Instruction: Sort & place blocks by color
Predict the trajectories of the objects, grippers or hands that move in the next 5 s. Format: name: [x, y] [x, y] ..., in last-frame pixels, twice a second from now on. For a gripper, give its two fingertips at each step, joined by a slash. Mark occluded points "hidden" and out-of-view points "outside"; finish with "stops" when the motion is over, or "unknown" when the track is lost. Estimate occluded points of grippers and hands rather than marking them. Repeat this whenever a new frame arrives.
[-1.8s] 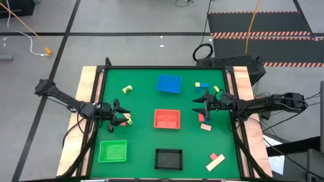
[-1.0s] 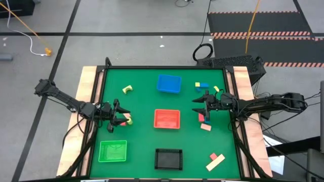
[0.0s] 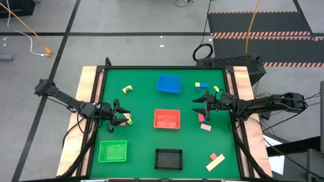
robot's right gripper: [193, 110]/[193, 103] [193, 110]/[193, 103] [193, 110]/[193, 103] [193, 108]/[193, 100] [192, 94]/[194, 87] [197, 75]/[203, 70] [202, 76]/[208, 73] [200, 85]/[204, 80] [201, 89]/[203, 82] stops

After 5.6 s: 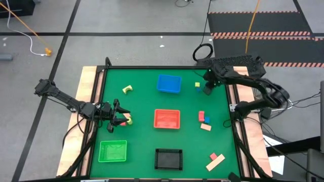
blue rectangular block: hidden [185, 74] [176, 77] [174, 81] [173, 84] stops
robot's left gripper: [130, 113]/[129, 120] [130, 113]/[129, 120] [130, 113]/[129, 120] [130, 113]/[129, 120] [130, 113]/[129, 120] [130, 113]/[129, 120] [130, 113]/[128, 120] [129, 111]/[127, 119] [125, 105]/[124, 113] [125, 105]/[122, 112] [126, 104]/[122, 108]
robot's right gripper: [206, 84]/[208, 82] [185, 74]/[187, 71] [172, 78]/[174, 75] [170, 82]/[172, 79] [170, 81]/[172, 78] [172, 90]/[175, 86] [187, 98]/[191, 94] [186, 97]/[189, 93] [184, 96]/[188, 92] [182, 94]/[185, 89] [181, 93]/[184, 89]

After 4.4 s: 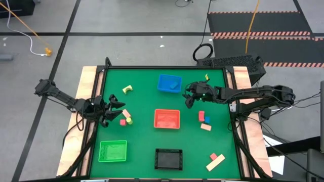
robot's left gripper: [125, 105]/[122, 112] [125, 104]/[122, 109] [127, 103]/[125, 107] [129, 108]/[127, 113] [130, 108]/[128, 113] [135, 115]/[136, 120] [124, 128]/[129, 131] [121, 123]/[126, 127] [120, 122]/[126, 125] stops

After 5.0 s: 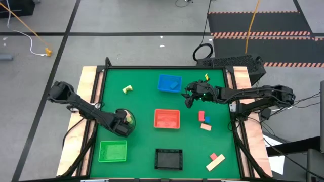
red cube: hidden hidden [129, 108] [149, 106] [155, 106] [160, 106] [161, 106] [162, 105] [162, 100] [169, 111] [170, 113]
robot's left gripper: [120, 121]/[126, 124] [116, 118]/[120, 120] [131, 106]/[134, 109] [151, 103]/[153, 108] [161, 104]/[163, 109] [162, 105]/[164, 110] [164, 103]/[165, 108] [163, 101]/[165, 106] [154, 92]/[161, 102] [136, 87]/[145, 92] [138, 88]/[146, 92]
robot's right gripper: [181, 93]/[184, 89] [181, 93]/[184, 89] [179, 93]/[183, 90] [169, 100]/[169, 98] [167, 105]/[164, 103] [163, 107]/[160, 105] [162, 106]/[160, 104] [162, 106]/[161, 104] [162, 101]/[162, 99] [167, 113]/[168, 111] [168, 119]/[169, 116]

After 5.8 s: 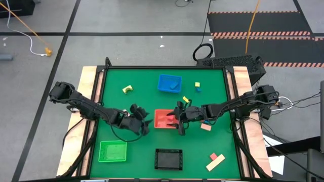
lime green cylinder: hidden hidden [129, 121] [129, 121] [128, 124] [125, 138] [121, 153] [113, 152] [110, 148] stops
robot's left gripper: [149, 115]/[152, 121] [136, 120]/[140, 125] [128, 116]/[132, 121] [128, 116]/[132, 121] [128, 118]/[131, 121] [134, 120]/[136, 124] [122, 148]/[123, 151] [109, 146]/[112, 150] [112, 145]/[115, 149] [129, 134]/[130, 138] [133, 115]/[134, 120]
robot's right gripper: [167, 124]/[167, 116] [166, 121]/[166, 112] [165, 117]/[166, 109] [165, 117]/[165, 109] [165, 117]/[165, 109] [165, 117]/[165, 109] [165, 117]/[166, 109] [165, 117]/[166, 109] [165, 116]/[166, 108] [169, 108]/[171, 101] [171, 108]/[173, 100]

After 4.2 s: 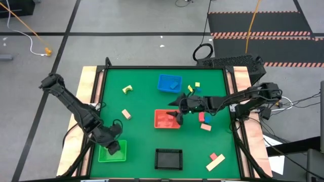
plain wooden block: [126, 114] hidden hidden hidden hidden hidden hidden hidden hidden [158, 111] [164, 112]
robot's left gripper: [118, 146]/[120, 150] [134, 124]/[134, 129] [132, 113]/[133, 118] [131, 110]/[130, 119] [131, 114]/[126, 119] [128, 112]/[124, 117] [125, 110]/[120, 114] [122, 110]/[120, 113] [140, 107]/[140, 111] [164, 109]/[164, 114] [164, 111]/[165, 116]
robot's right gripper: [166, 113]/[168, 105] [169, 108]/[171, 101] [172, 106]/[174, 99] [172, 102]/[175, 95] [173, 103]/[176, 96] [173, 103]/[176, 96] [172, 103]/[175, 96] [173, 103]/[176, 96] [171, 102]/[174, 96] [167, 110]/[169, 103] [164, 117]/[165, 109]

